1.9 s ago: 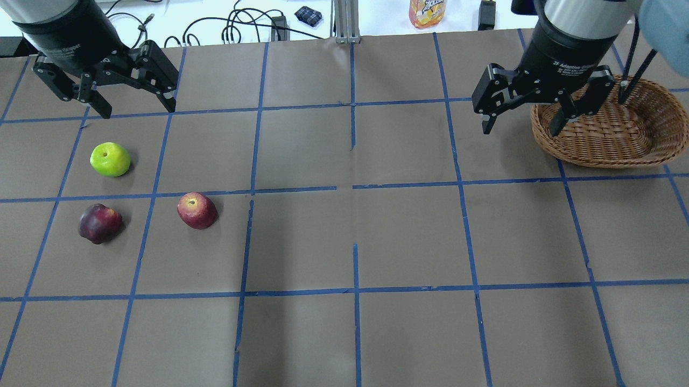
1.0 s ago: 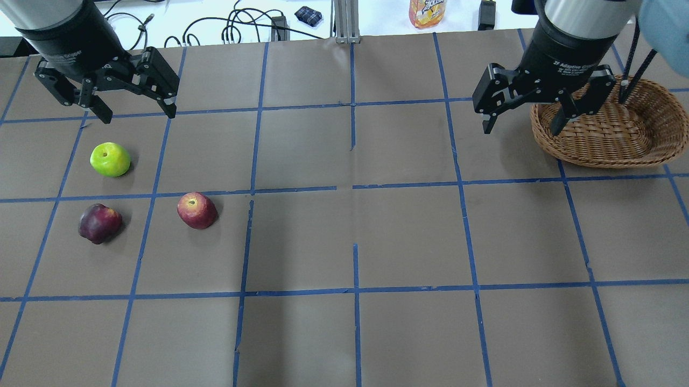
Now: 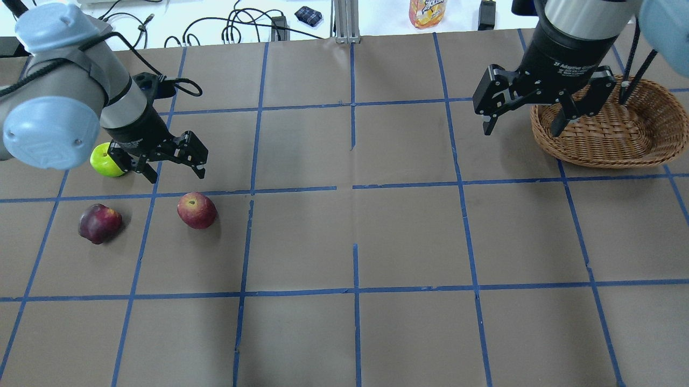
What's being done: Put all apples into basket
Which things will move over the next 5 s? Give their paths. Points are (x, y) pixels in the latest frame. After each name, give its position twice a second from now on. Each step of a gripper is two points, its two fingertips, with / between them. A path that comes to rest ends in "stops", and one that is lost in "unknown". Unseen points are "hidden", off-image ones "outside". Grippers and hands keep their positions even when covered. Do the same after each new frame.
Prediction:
red apple: (197, 211) (197, 211) (197, 211) (197, 211) (202, 207) (238, 183) (287, 180) (336, 177) (356, 176) stops
robot's left gripper: (158, 180)/(201, 176) (168, 211)/(207, 207) (180, 222)/(217, 219) (183, 216)/(219, 213) (187, 209)/(217, 209) (229, 184)/(258, 179) (316, 170)/(347, 167) (332, 179)/(368, 174) (280, 149)/(318, 141) (136, 132)/(176, 119) (61, 179)/(97, 171)
robot's right gripper: (488, 131)/(550, 132) (487, 135)/(548, 136) (487, 136)/(548, 138) (487, 137)/(548, 138) (486, 136)/(547, 137) (487, 135)/(548, 136) (493, 134)/(553, 136) (489, 142)/(547, 144) (476, 129)/(531, 131) (399, 129)/(447, 132) (354, 151)/(396, 156)

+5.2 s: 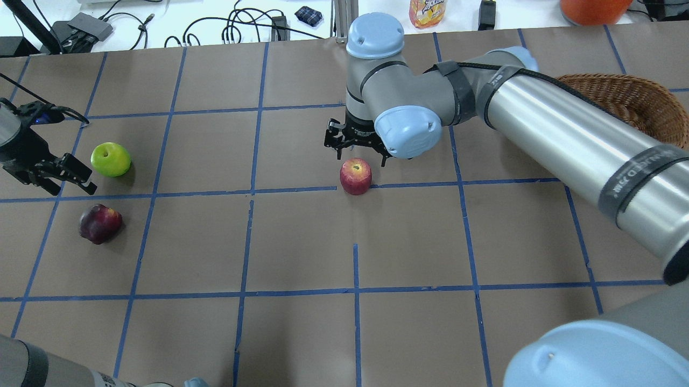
red apple: (356, 176) (356, 176) (356, 176) (359, 166) (364, 147) (464, 97) (558, 91) (637, 105) (646, 115) (639, 121) (635, 124)
dark purple apple: (100, 224) (100, 224) (100, 224) (105, 214) (113, 196) (183, 174) (248, 168) (313, 169) (329, 179) (332, 185) (333, 186)
robot's left gripper: (59, 193)/(93, 191) (71, 218)/(100, 223) (84, 231)/(113, 236) (90, 229)/(111, 234) (99, 209)/(122, 213) (177, 187)/(203, 188) (267, 181)/(295, 178) (309, 182)/(336, 179) (322, 181)/(358, 178) (296, 158)/(333, 150) (213, 142)/(249, 134)
robot's right gripper: (343, 157)/(383, 163) (337, 165)/(375, 172) (338, 171)/(375, 177) (339, 174)/(373, 179) (345, 151)/(375, 157) (447, 95)/(482, 101) (574, 92)/(611, 90) (627, 108)/(662, 102) (629, 117)/(661, 110) (626, 121)/(662, 113) (629, 110)/(670, 101)

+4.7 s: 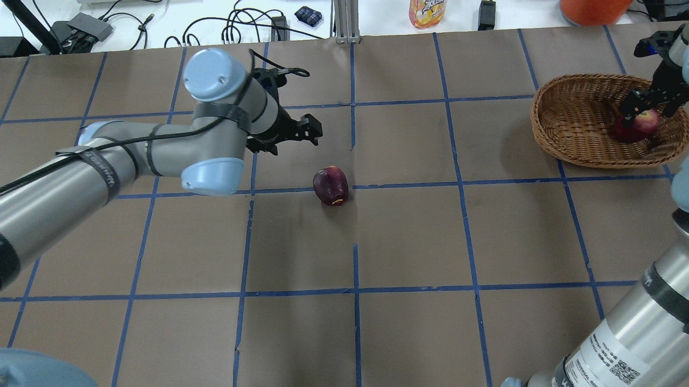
dark purple apple: (332, 185) (334, 186) (334, 186) (334, 186) (334, 186) (334, 186) (336, 184) (365, 163) (447, 125) (564, 110) (603, 110)
green apple: hidden (110, 159) (110, 159) (110, 159) (109, 159) (107, 158) (129, 156) (175, 153) (251, 155) (333, 166) (365, 172)
robot's left gripper: (272, 150)/(309, 140) (182, 142)/(218, 135) (98, 140)/(135, 144) (88, 142)/(122, 147) (88, 153)/(120, 156) (94, 159)/(126, 159) (101, 150)/(131, 151) (164, 153)/(195, 154) (253, 151)/(285, 149) (337, 164)/(370, 157) (333, 167)/(368, 160)
robot's right gripper: (628, 122)/(667, 113) (608, 98)/(649, 89) (474, 94)/(515, 85) (357, 130)/(398, 121) (311, 171)/(349, 162) (312, 185)/(349, 175) (317, 196)/(352, 186) (335, 173)/(366, 166) (438, 115)/(473, 116) (562, 103)/(600, 101) (588, 112)/(625, 109)

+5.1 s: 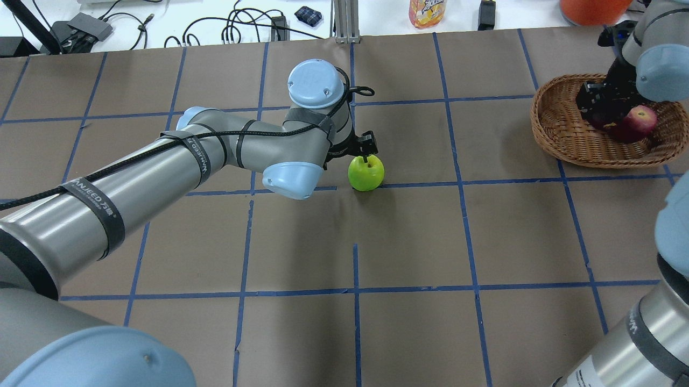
dark purple apple: (603, 112) (600, 124) (602, 127) (604, 129) (607, 132) hidden hidden (607, 132) (607, 132) hidden (607, 132)
green apple: (366, 173) (360, 178) (360, 178) (360, 178) (360, 178) (360, 178) (360, 178) (360, 178) (360, 178) (363, 167) (428, 122)
robot's left gripper: (327, 166)/(364, 158) (304, 152)/(342, 144) (213, 127)/(259, 124) (148, 123)/(203, 119) (134, 119)/(191, 114) (133, 120)/(189, 116) (117, 122)/(174, 116) (115, 121)/(172, 114) (117, 123)/(174, 117) (120, 127)/(176, 121) (105, 133)/(164, 130)
robot's right gripper: (586, 115)/(622, 112) (583, 130)/(617, 127) (592, 134)/(632, 129) (589, 119)/(634, 114) (492, 108)/(538, 104) (387, 129)/(431, 133) (347, 151)/(386, 156) (339, 165)/(377, 171) (343, 180)/(380, 185) (346, 177)/(378, 181) (397, 121)/(433, 126)

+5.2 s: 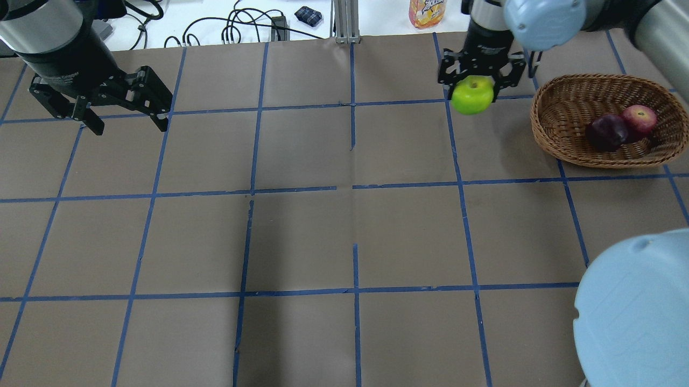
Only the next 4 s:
green apple: (473, 95) (564, 93) (582, 102) (582, 113) (580, 122) (572, 127) (565, 131) stops
robot's left gripper: (105, 131)/(164, 127) (110, 124)/(168, 121) (111, 123)/(169, 119) (110, 125)/(168, 122) (109, 123)/(167, 120) (118, 121)/(175, 116) (124, 120)/(180, 114) stops
robot's right gripper: (452, 98)/(490, 100) (545, 95)/(584, 91) (565, 111)/(600, 107) (561, 128)/(595, 125) (566, 118)/(607, 113) (573, 104)/(618, 100) (538, 99)/(591, 90) (489, 140)/(547, 133) (484, 140)/(541, 133)

